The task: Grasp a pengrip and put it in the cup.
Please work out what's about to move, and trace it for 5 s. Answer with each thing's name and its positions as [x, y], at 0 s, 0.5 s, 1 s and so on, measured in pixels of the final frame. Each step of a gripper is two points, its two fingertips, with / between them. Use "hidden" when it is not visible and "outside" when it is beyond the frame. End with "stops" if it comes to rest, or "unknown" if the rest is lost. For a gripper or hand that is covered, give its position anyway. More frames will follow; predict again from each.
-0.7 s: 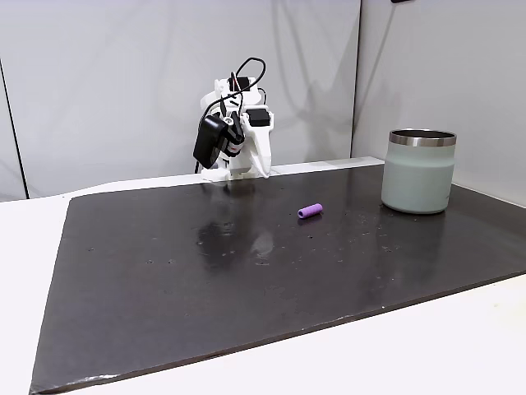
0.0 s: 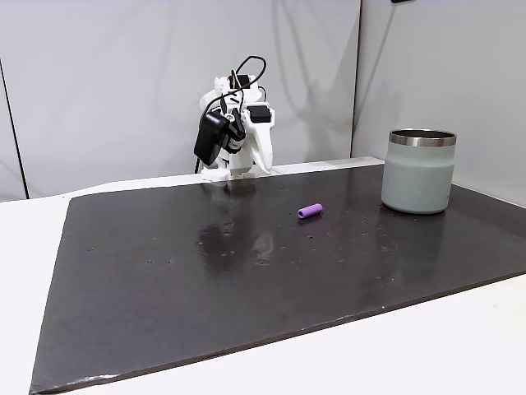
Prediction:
purple pen grip: [310, 211] [310, 211] [310, 211] [309, 211] [308, 210] [306, 210] [297, 200] [311, 145] [348, 111] [389, 111] [422, 110]
white robot gripper: [269, 172]/[265, 170] [268, 183]/[265, 182] [268, 195]/[264, 194] [275, 204]/[268, 202] [293, 208]/[281, 204] [311, 213]/[294, 207] [305, 204]/[294, 198] [318, 146]/[308, 142] [355, 111]/[343, 110] [396, 110]/[384, 113] [430, 109]/[417, 115]

